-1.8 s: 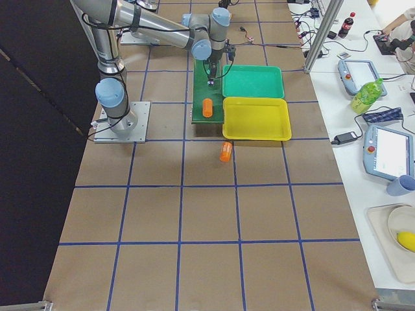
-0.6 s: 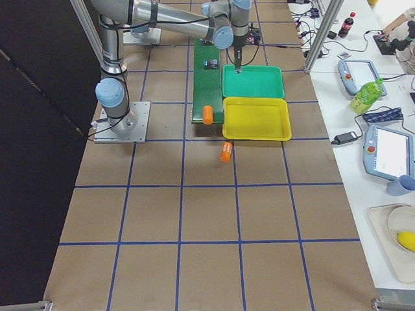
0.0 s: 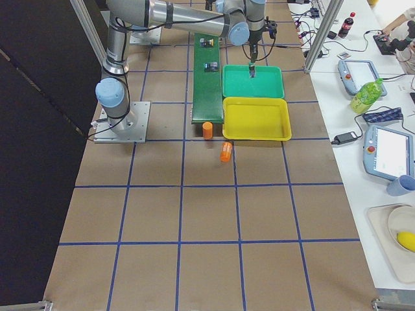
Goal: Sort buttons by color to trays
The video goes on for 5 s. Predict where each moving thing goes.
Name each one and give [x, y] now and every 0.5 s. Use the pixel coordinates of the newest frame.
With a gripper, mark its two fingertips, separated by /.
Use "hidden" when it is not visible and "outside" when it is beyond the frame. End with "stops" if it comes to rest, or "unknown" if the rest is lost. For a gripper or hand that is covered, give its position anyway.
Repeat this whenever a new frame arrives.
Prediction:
green push button: [252, 71] [255, 76] [258, 82] stops
green push button: [211, 67] [211, 69] [211, 71] [211, 73] [211, 76] [212, 77] [213, 79] [233, 69] [235, 74] [233, 84] [232, 87]
yellow push button: [206, 43] [206, 45] [206, 47] hidden hidden hidden hidden hidden hidden [207, 61] [207, 62]
robot's left gripper: [206, 21]/[206, 24] [213, 6]/[215, 12] outside outside stops
robot's right gripper: [252, 56]/[253, 62] [252, 51]/[254, 64] [247, 58]/[248, 71] [220, 69]/[220, 82] [207, 73]/[207, 86] [208, 70]/[208, 83] [209, 76]/[209, 83] [226, 70]/[226, 74] [251, 60]/[251, 65] [251, 55]/[253, 67] [247, 58]/[248, 70]

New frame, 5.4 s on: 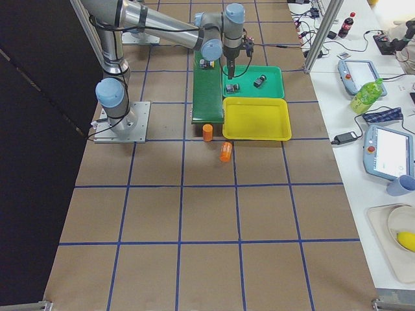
yellow push button: [207, 64] [207, 66] [207, 69] [207, 71] [207, 73] [207, 75] [207, 77] [207, 79] [207, 82] [210, 85] [218, 88]
robot's right gripper: [229, 66]/[230, 78] [213, 76]/[212, 89] [211, 78]/[211, 91] [214, 80]/[214, 92] [214, 77]/[214, 89] [214, 77]/[214, 89] [215, 77]/[215, 89] [215, 76]/[214, 88] [212, 74]/[211, 85] [209, 79]/[209, 87] [209, 83]/[209, 87]

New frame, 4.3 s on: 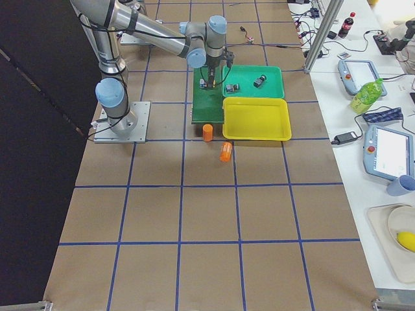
yellow push button: [207, 84] [214, 86] [222, 89] [230, 98] [239, 112] [248, 125] stops
yellow push button: hidden hidden hidden hidden hidden [210, 73] [210, 75] [210, 77] [210, 80] [210, 82] [211, 84]
robot's right gripper: [210, 76]/[210, 87] [208, 82]/[208, 87] [216, 83]/[216, 87] [242, 102]/[243, 107] [249, 111]/[251, 116] [241, 99]/[243, 109] [222, 77]/[222, 86] [209, 75]/[209, 85] [208, 74]/[207, 85] [207, 78]/[206, 89] [207, 80]/[207, 89]

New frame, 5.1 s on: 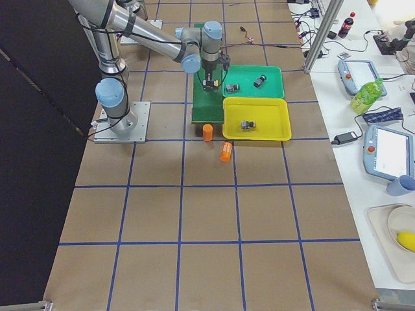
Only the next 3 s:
yellow push button: [211, 84] [226, 88] [241, 92] [248, 96] [246, 101] [244, 106] [244, 108]
robot's right gripper: [207, 81]/[207, 89] [217, 79]/[217, 85] [239, 84]/[240, 89] [245, 93]/[246, 99] [242, 75]/[245, 85] [229, 42]/[232, 53] [223, 35]/[225, 45]

